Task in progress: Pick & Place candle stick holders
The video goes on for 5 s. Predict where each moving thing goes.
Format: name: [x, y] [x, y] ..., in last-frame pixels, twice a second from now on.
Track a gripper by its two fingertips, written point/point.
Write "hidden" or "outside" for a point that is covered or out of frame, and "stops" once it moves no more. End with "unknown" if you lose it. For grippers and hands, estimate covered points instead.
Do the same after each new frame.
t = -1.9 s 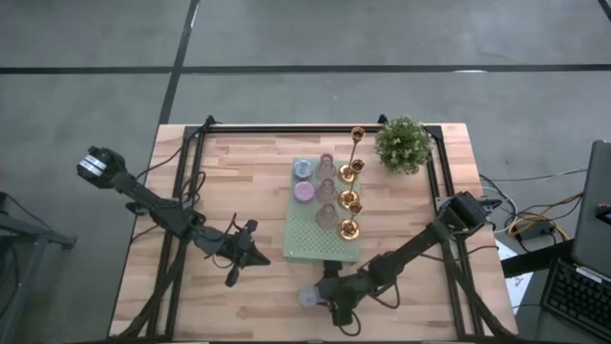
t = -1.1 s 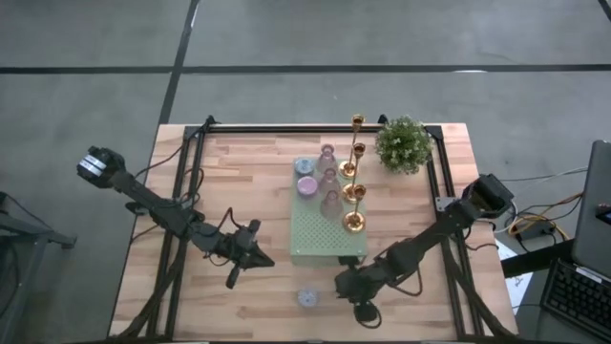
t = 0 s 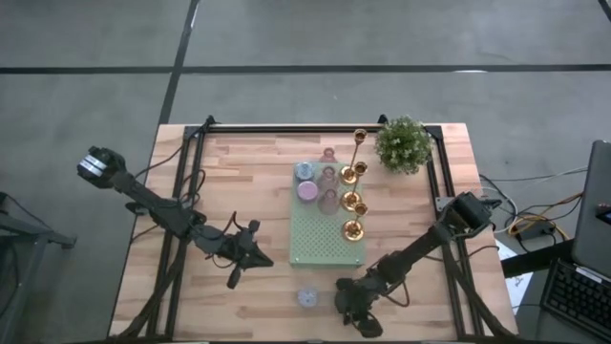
robot's left gripper: [273, 264]/[273, 265] [273, 265]/[273, 265] [273, 267]/[272, 268] [282, 281]/[278, 293] [300, 298]/[293, 322] [308, 286]/[307, 313] [310, 287]/[310, 313] [310, 287]/[310, 312] [310, 289]/[310, 310] [312, 291]/[311, 313] [310, 287]/[306, 312]
robot's right gripper: [343, 325]/[343, 325] outside [376, 328]/[376, 328] [386, 272]/[386, 272] [388, 257]/[388, 257] stops

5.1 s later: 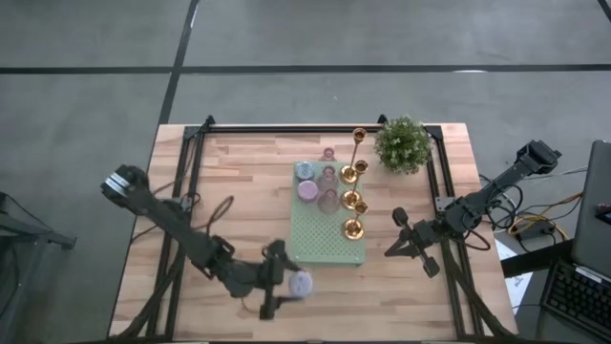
lavender round candle holder: [300, 284] [306, 228] stops
robot's left gripper: [307, 275]/[304, 300] [306, 218]/[312, 239] [303, 214]/[310, 232] [303, 213]/[310, 233] [303, 214]/[310, 235] [278, 196]/[286, 215] [265, 187]/[270, 197] [261, 192]/[261, 192] [249, 196]/[249, 197] [244, 195]/[244, 196] [244, 195]/[244, 196]
robot's right gripper: [385, 255]/[385, 255] [385, 255]/[385, 255] [384, 253]/[384, 253] [384, 253]/[384, 253] [384, 253]/[384, 253] [384, 243]/[384, 243] [387, 213]/[387, 213] [392, 170]/[392, 170] [383, 132]/[383, 132] [372, 89]/[372, 89] [358, 89]/[358, 89]

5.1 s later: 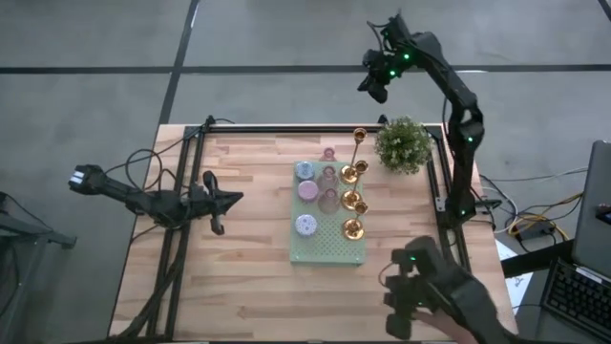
pink glass candle holder: [327, 158] [327, 158] [327, 158] [327, 158] [327, 158] [327, 158] [327, 158] [328, 157] [329, 154] [328, 145] [329, 144]
robot's right gripper: [357, 91]/[357, 91] [346, 112]/[345, 107] [347, 132]/[343, 127] [341, 141]/[337, 136] [335, 141]/[331, 134] [330, 147]/[326, 141] [328, 150]/[325, 143] [327, 150]/[326, 146] [328, 146]/[327, 146] [330, 140]/[330, 139] [331, 141]/[331, 141]

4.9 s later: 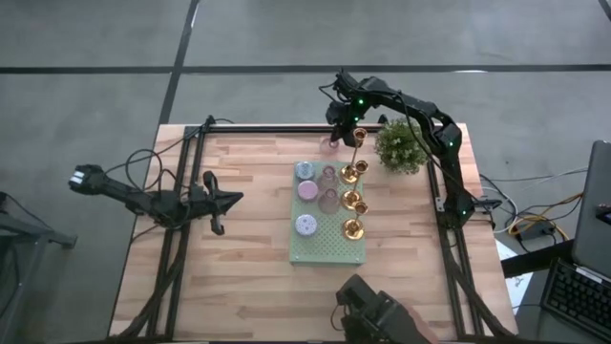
pink glass candle holder: [328, 145] [332, 137] [338, 129] [349, 122] [361, 117] [372, 126] [383, 157] [386, 186] [386, 224] [381, 256] [364, 291]
robot's right gripper: [330, 140]/[330, 140] [332, 136]/[332, 135] [340, 123]/[340, 123] [351, 114]/[351, 114] [362, 104]/[362, 104] [375, 116]/[375, 116] [385, 146]/[385, 146] [386, 175]/[386, 175] [385, 211]/[385, 211] [381, 246]/[381, 246] [364, 282]/[364, 281]

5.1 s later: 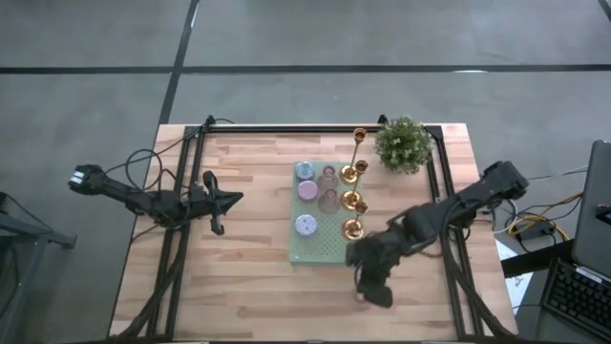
pink glass candle holder: [361, 298] [348, 317] [333, 319] [326, 312] [324, 301] [326, 286] [326, 273] [327, 262] [329, 253] [329, 246] [327, 244]
robot's right gripper: [359, 290]/[359, 290] [346, 325]/[346, 325] [332, 341]/[332, 341] [323, 332]/[323, 332] [316, 312]/[316, 312] [320, 291]/[320, 291] [320, 279]/[320, 279] [325, 260]/[325, 260] [328, 249]/[328, 249] [327, 238]/[327, 238] [328, 236]/[328, 236]

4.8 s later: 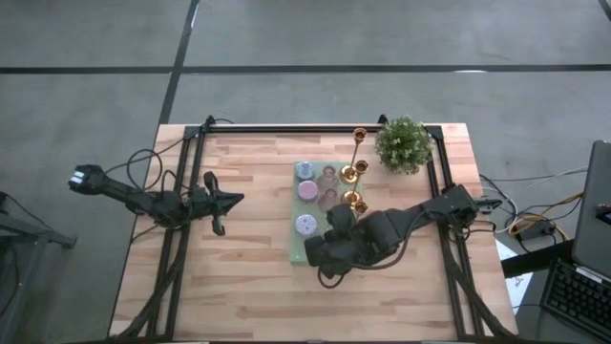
robot's right gripper: [328, 237]/[328, 237] [327, 235]/[328, 235] [328, 236]/[329, 235] [329, 236]/[332, 235] [331, 234]/[337, 231] [333, 238]/[338, 236] [335, 241]/[335, 241] [325, 299]/[325, 299] outside [340, 326]/[340, 326] [374, 294]/[374, 294]

